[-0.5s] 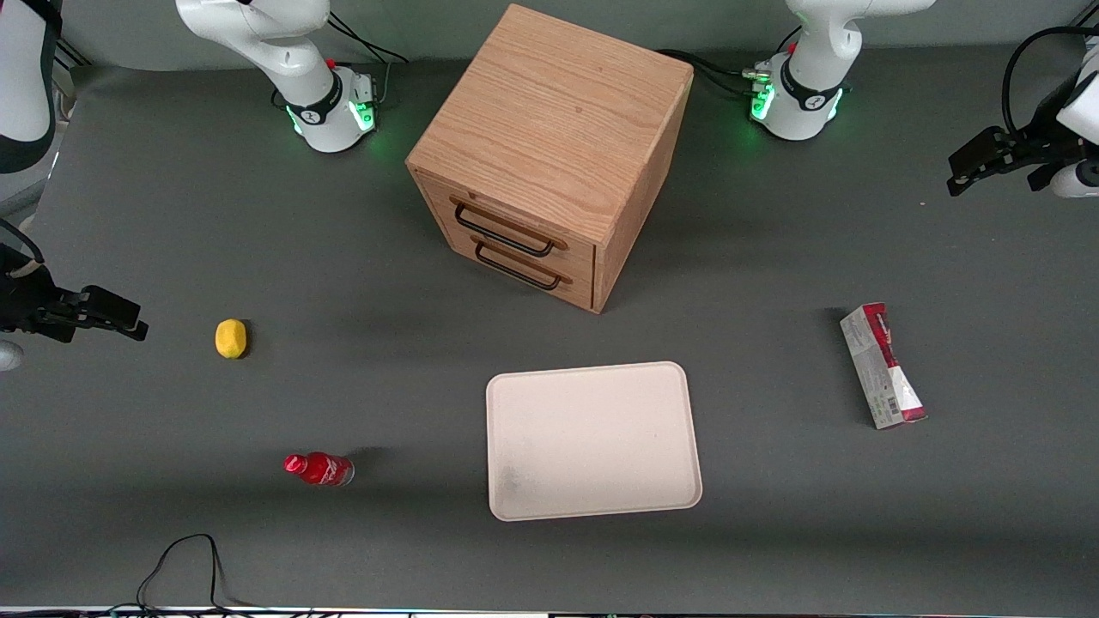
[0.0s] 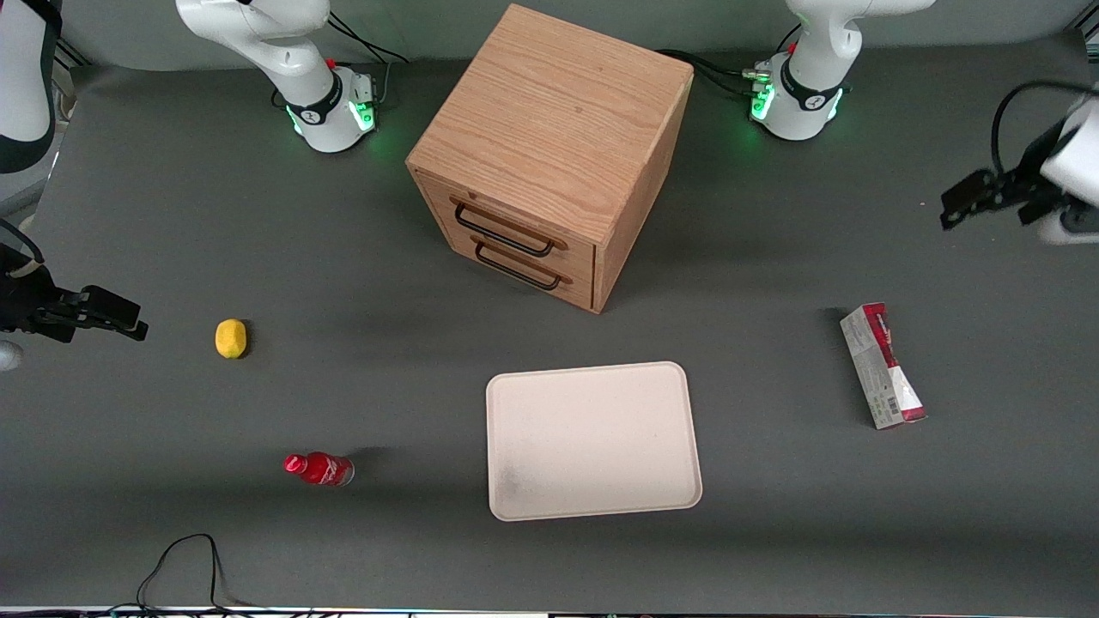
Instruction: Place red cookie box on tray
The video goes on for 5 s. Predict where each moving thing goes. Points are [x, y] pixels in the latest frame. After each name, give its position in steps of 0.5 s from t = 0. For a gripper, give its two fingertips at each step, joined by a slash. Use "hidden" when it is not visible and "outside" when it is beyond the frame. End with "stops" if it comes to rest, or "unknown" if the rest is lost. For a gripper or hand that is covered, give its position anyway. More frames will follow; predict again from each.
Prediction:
red and white cookie box: [881, 366] [881, 366] [881, 366] [883, 366] [894, 367] [854, 354] [752, 368] [673, 409] [671, 428] stops
gripper: [944, 226]/[1016, 221] [910, 343]/[969, 337] [870, 375]/[920, 370] [879, 366]/[891, 365] [892, 366]/[894, 366] [915, 350]/[918, 350] [724, 360]/[726, 359] [664, 421]/[666, 421] [661, 433]/[674, 432] [657, 441]/[709, 433] [831, 368]/[896, 364]

